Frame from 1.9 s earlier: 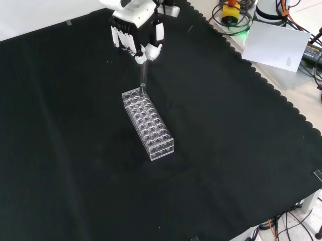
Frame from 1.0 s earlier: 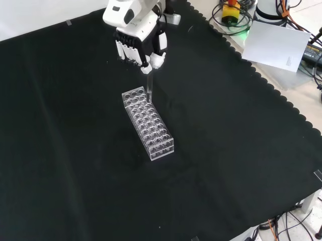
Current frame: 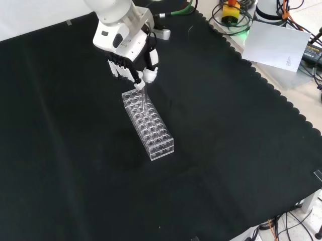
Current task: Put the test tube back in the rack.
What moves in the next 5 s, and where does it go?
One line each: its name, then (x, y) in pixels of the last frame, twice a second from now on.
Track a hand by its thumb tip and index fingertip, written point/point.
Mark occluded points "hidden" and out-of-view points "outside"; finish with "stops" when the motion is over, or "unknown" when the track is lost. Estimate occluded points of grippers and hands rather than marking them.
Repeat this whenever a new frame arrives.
clear test tube: (143, 96) (144, 96) (145, 96) (148, 97) (149, 100) (146, 101) (146, 102) (146, 102) stops
white five-fingered robot hand: (147, 79)/(140, 86) (147, 79)/(140, 85) (147, 79)/(141, 86) (149, 80)/(144, 87) (150, 83)/(145, 90) (147, 84)/(142, 92) (147, 85)/(142, 92) (148, 86)/(142, 93) (149, 86)/(144, 94) stops

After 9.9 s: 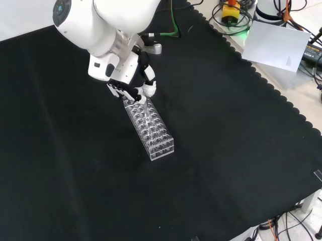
clear test tube: (146, 110) (146, 110) (145, 109) (145, 109) (146, 111) (148, 113) (149, 115) (150, 117) stops
white five-fingered robot hand: (147, 93)/(143, 101) (147, 94)/(142, 102) (146, 93)/(141, 101) (145, 93)/(141, 100) (146, 95)/(142, 102) (148, 97)/(144, 104) (150, 99)/(146, 106) (152, 101)/(148, 108) (154, 105)/(144, 116) (155, 105)/(134, 123) (153, 93)/(128, 110)

